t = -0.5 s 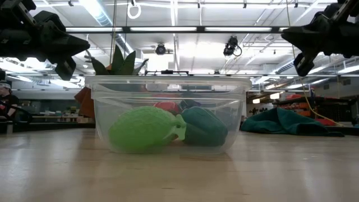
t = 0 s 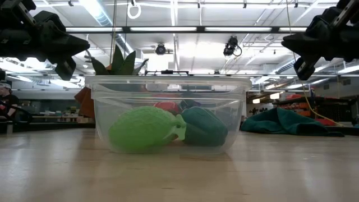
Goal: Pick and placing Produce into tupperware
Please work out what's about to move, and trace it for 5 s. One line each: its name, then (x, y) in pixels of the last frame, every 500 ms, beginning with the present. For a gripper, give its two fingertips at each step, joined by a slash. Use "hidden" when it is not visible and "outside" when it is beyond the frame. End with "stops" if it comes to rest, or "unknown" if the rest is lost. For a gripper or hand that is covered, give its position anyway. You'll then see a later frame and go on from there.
robot's right gripper: (282, 41)/(282, 41) (283, 48)/(283, 48) stops

